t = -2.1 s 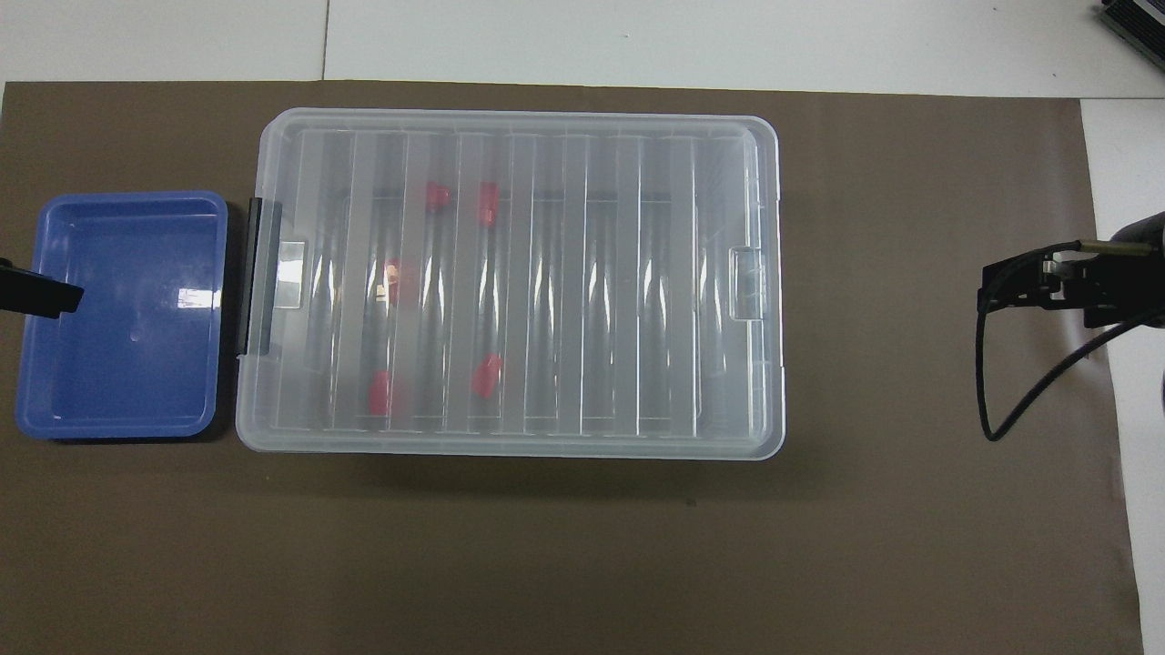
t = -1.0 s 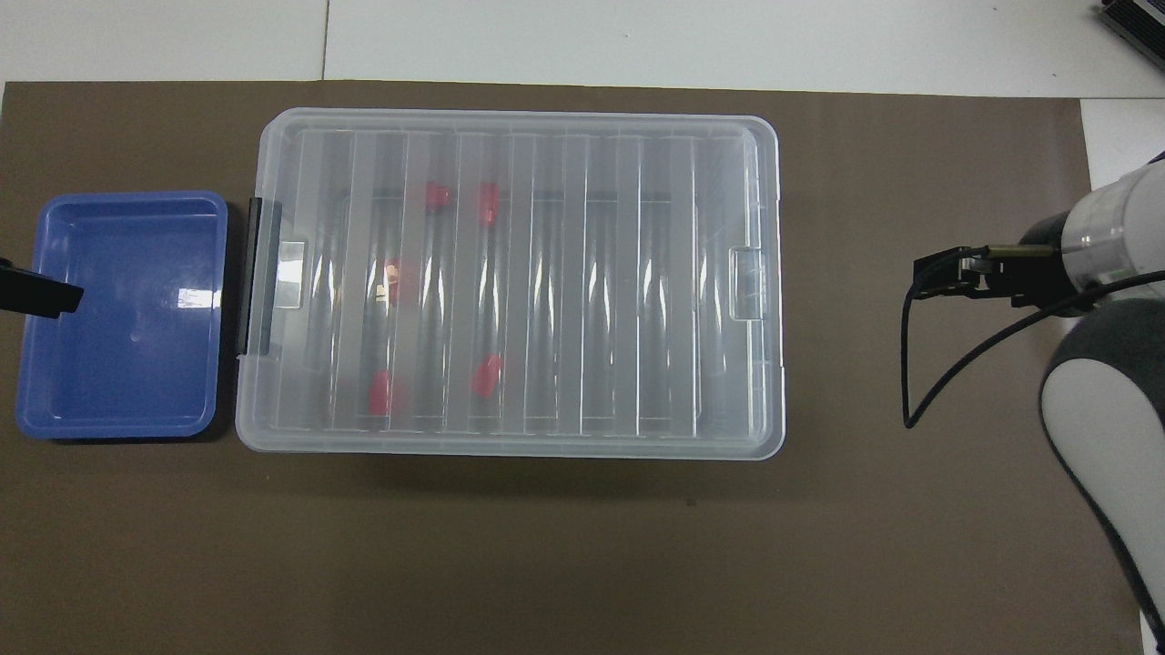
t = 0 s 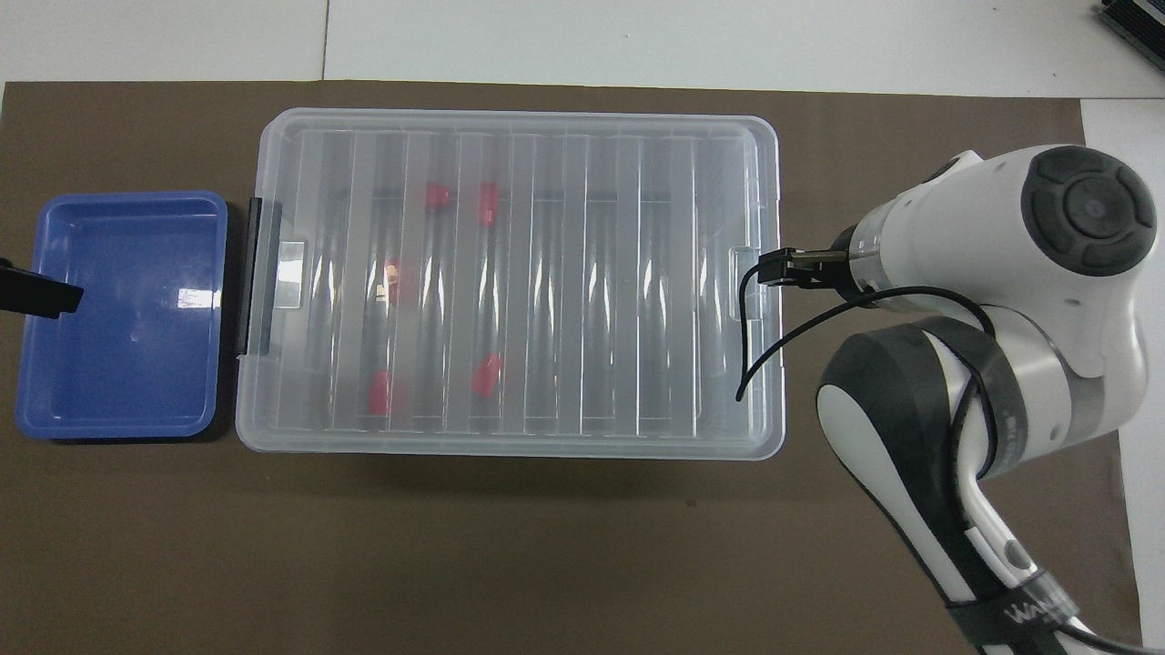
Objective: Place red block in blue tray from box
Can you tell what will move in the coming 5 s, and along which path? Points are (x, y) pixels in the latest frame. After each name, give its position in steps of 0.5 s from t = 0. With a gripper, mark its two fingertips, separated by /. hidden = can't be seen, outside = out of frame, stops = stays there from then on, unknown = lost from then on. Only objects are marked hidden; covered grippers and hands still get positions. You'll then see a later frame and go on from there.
clear plastic lid: (515, 282) (515, 282) (522, 282) (544, 282) (605, 282) (665, 282) (696, 282) (711, 283) stops
robot's left gripper: (64, 296)/outside (64, 296)/outside (64, 296)/outside (64, 296)/outside (65, 297)/outside (71, 298)/outside (115, 278)/(6, 289) (161, 277)/(53, 296) (274, 285)/(172, 301) (339, 303)/(250, 317) (404, 301)/(326, 306)
robot's right gripper: (853, 281)/(775, 276) (826, 270)/(754, 265) (837, 267)/(765, 261) (872, 256)/(800, 257) (919, 247)/(847, 253) (973, 246)/(902, 255) (1009, 245)/(938, 260) (1024, 251)/(954, 269) (1023, 252)/(950, 269) (1045, 278)/(960, 277) (1079, 283)/(986, 271)

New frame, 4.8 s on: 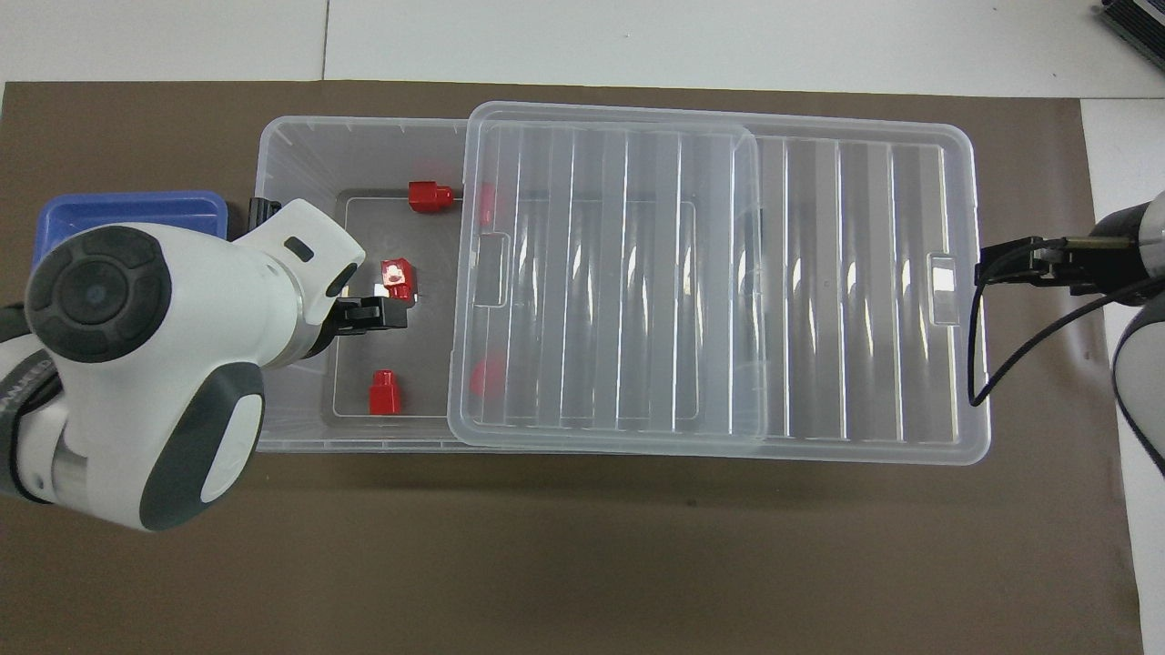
robot's left gripper: (384, 313)/(302, 320) (408, 286)/(332, 290) (407, 265)/(334, 268) (414, 246)/(346, 250) (412, 256)/(347, 261) (414, 256)/(349, 260) (420, 255)/(357, 259) (422, 255)/(360, 260) (419, 254)/(366, 258) (414, 255)/(373, 258) (411, 255)/(377, 258)
robot's right gripper: (1071, 284)/(981, 276) (1058, 286)/(965, 274) (1059, 289)/(965, 276) (1062, 293)/(968, 280) (1068, 296)/(973, 283) (1070, 297)/(973, 284) (1078, 309)/(979, 296) stops

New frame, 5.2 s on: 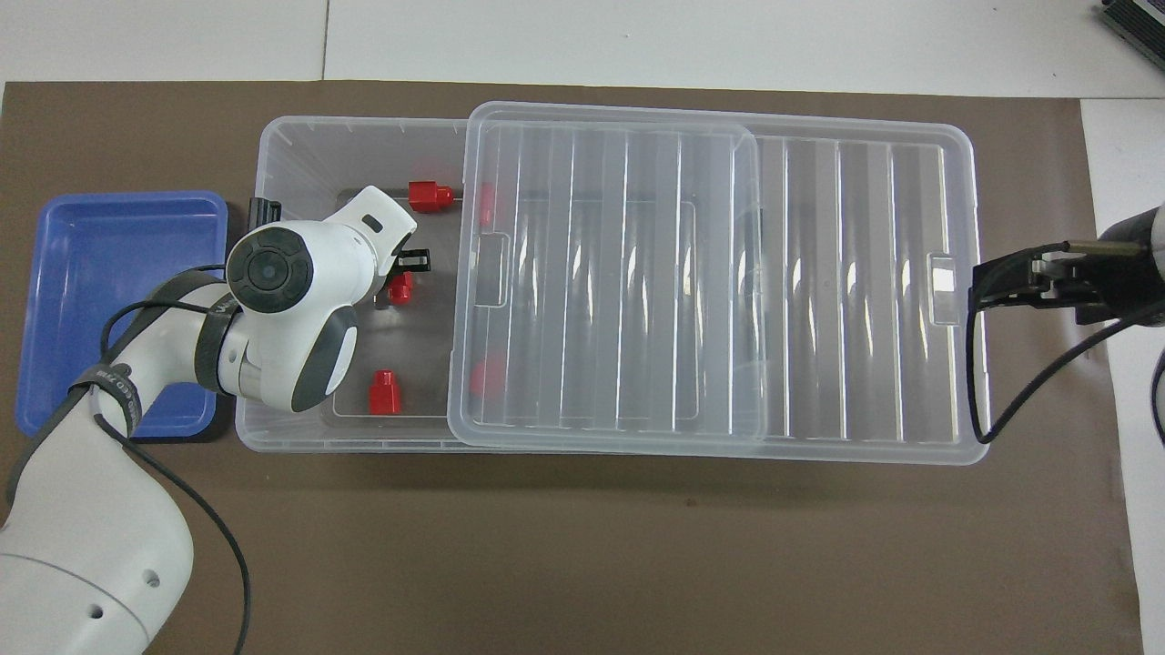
red block: (397, 282) (397, 282) (390, 286) (352, 284) (275, 276) (143, 263) (61, 265) (64, 292) (107, 300) (128, 310) (139, 318)
robot's left gripper: (407, 255)/(381, 257) (405, 256)/(383, 257) (401, 257)/(378, 258) (359, 254)/(332, 256) (311, 249)/(279, 252) (131, 235)/(97, 231) (78, 241)/(47, 232) (88, 270)/(60, 261) (128, 274)/(103, 266) (144, 283)/(119, 277) (161, 295)/(137, 290)
robot's right gripper: (1076, 312)/(975, 301) (1076, 312)/(975, 301) (1076, 312)/(975, 301) (1076, 312)/(975, 301) (1078, 312)/(977, 301) (1076, 312)/(975, 301) (1055, 263)/(988, 254) (1017, 183)/(1017, 182) (991, 157)/(991, 157) (978, 159)/(977, 159) (955, 160)/(954, 160)

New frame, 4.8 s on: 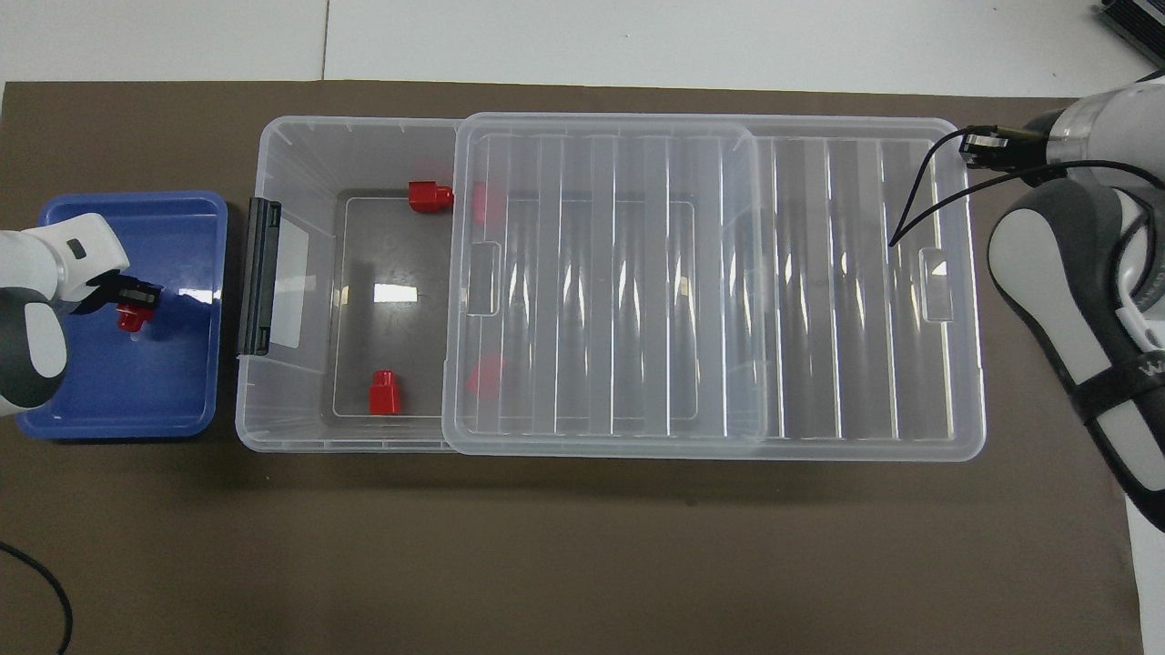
clear plastic lid: (712, 286) (686, 286) (686, 286) (672, 286) (629, 286) (586, 285) (552, 284) (528, 284) (518, 284) stops
robot's left gripper: (155, 290)/(131, 285) (163, 296)/(134, 289) (174, 300)/(123, 288) (166, 300)/(113, 287) (138, 295)/(69, 282) (92, 273)/(4, 261) (103, 297)/(11, 281) (122, 305)/(26, 288) (85, 327)/outside (75, 318)/outside (79, 318)/outside
robot's right gripper: (967, 159)/(966, 159) (947, 173)/(946, 172) (953, 225)/(953, 225) (938, 248)/(937, 248) (898, 258)/(898, 258) (841, 271)/(840, 271) (811, 280)/(810, 280) (792, 285)/(791, 285) (789, 286)/(788, 287) (812, 284)/(811, 284) (903, 271)/(894, 272)

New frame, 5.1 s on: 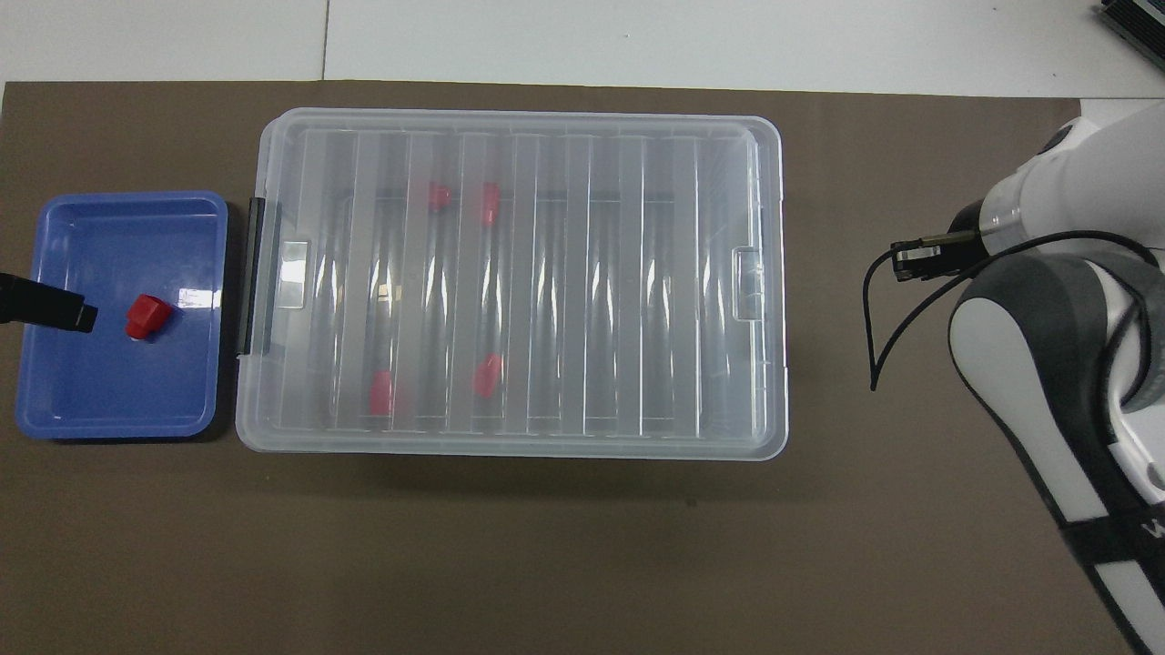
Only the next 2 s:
robot's right gripper: (929, 271)/(904, 272) (1021, 278)/(931, 276) (1069, 282)/(969, 279) (1078, 303)/(978, 298) (1079, 304)/(979, 299)

